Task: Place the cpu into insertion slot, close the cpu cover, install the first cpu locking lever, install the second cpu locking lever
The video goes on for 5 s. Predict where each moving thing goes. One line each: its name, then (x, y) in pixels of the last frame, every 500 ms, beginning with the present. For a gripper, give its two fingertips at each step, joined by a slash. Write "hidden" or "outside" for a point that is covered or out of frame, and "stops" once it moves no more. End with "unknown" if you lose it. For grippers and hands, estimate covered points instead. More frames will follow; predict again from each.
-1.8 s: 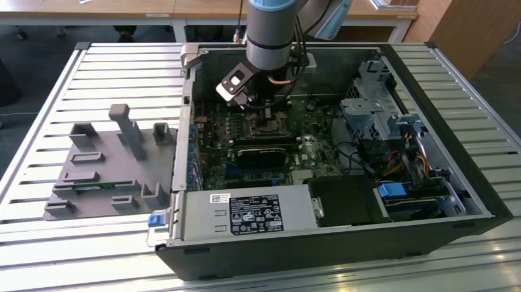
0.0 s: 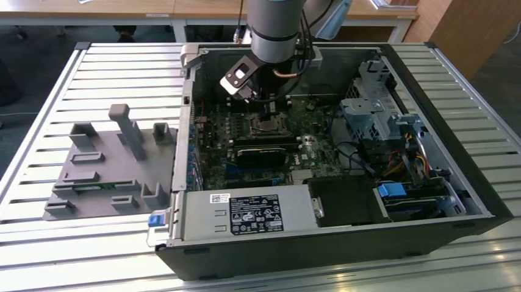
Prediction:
gripper: (264, 124)/(264, 123) (265, 124)/(265, 123) (266, 124)/(266, 123) (266, 124)/(266, 123) (266, 123)/(266, 123) (267, 120)/(267, 120) (267, 116)/(267, 116) (268, 112)/(268, 111) (268, 107)/(268, 107) stops

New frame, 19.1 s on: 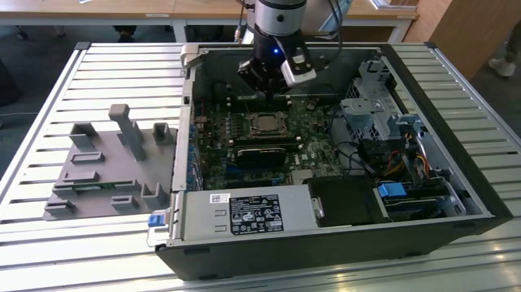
gripper: (267, 108)/(267, 108) (267, 108)/(266, 108) (267, 109)/(266, 109) (264, 109)/(263, 109) (258, 109)/(257, 109) (254, 109)/(253, 109) (249, 109)/(249, 109) (246, 109)/(245, 109) (242, 110)/(241, 110) (239, 109)/(239, 109) (238, 107)/(237, 107)

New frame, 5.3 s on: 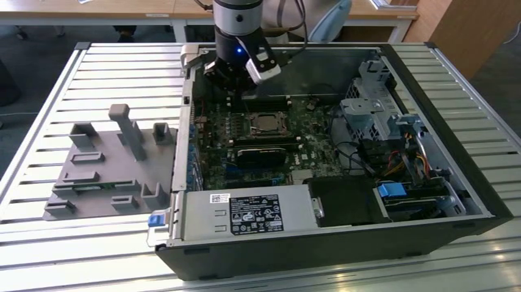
metal cpu locking lever: (247, 106) (247, 106) (247, 106) (247, 106) (247, 106) (247, 105) (252, 105) (256, 105) stops
gripper: (238, 106)/(237, 106) (237, 106)/(236, 106) (236, 105)/(235, 105) (236, 104)/(235, 104) (236, 103)/(236, 103) (238, 103)/(238, 103) (243, 103)/(242, 103) (248, 103)/(248, 103) (253, 103)/(252, 103) stops

